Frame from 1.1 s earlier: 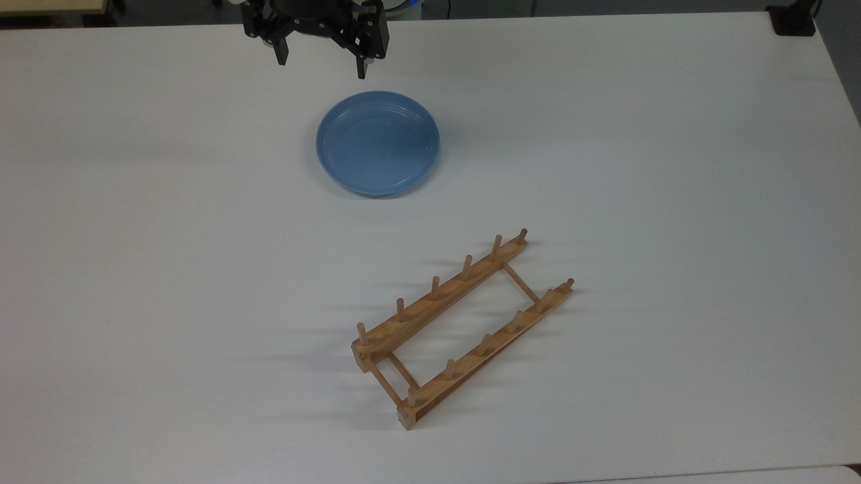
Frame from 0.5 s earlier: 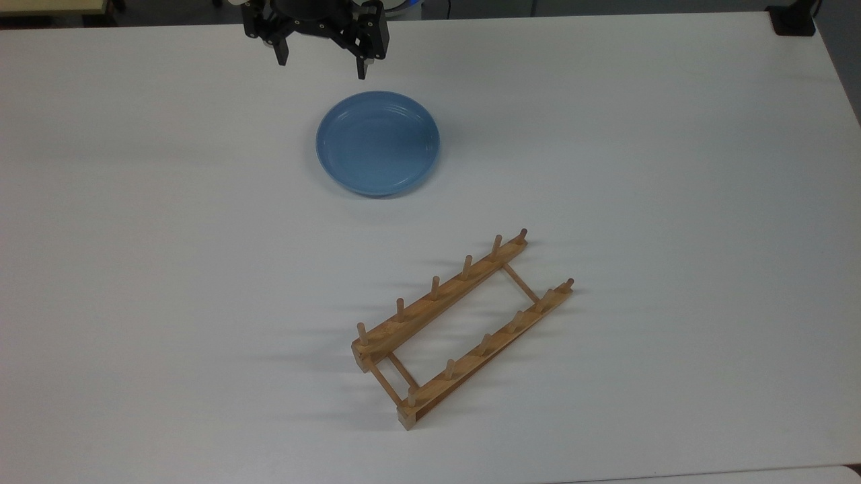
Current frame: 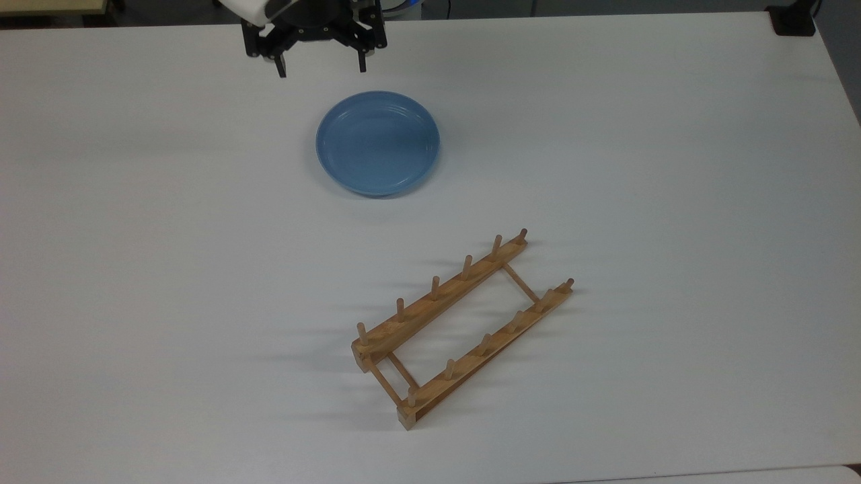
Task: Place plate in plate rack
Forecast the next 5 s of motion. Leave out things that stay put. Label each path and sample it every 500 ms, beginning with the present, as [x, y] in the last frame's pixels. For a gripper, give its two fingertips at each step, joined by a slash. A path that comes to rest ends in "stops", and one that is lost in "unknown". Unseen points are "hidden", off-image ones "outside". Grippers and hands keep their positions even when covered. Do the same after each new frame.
blue plate: [378, 144] [378, 144] [378, 144] [378, 144] [377, 146] [376, 153] [387, 149] [433, 222] [456, 289] [442, 324] [452, 325]
gripper: [286, 73]/[358, 69] [278, 107]/[334, 85] [287, 148]/[327, 129] [299, 167]/[324, 157] [314, 168]/[325, 164] [310, 164]/[313, 163] [301, 138]/[304, 137] [341, 172]/[346, 173] [377, 226]/[382, 228] [366, 258]/[370, 260] [374, 262]/[378, 264]

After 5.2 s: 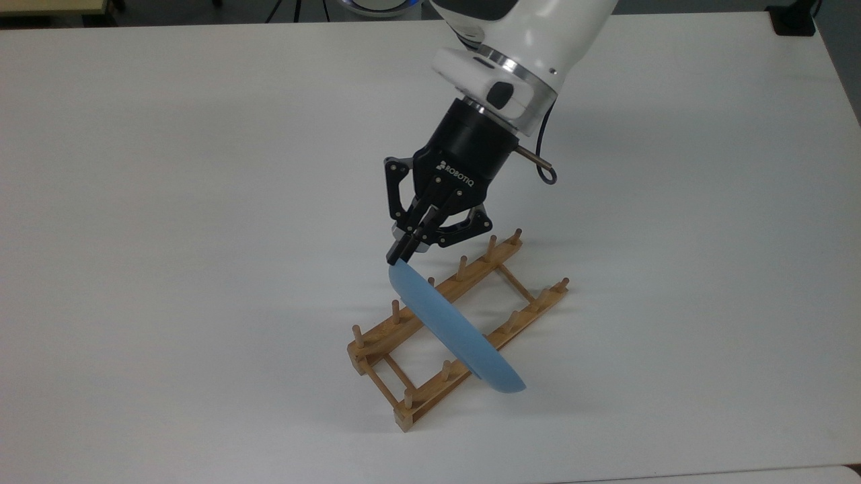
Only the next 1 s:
blue plate: [456, 325] [448, 321] [437, 321]
gripper: [387, 262]/[391, 264] [366, 246]/[407, 272] [369, 217]/[427, 251]

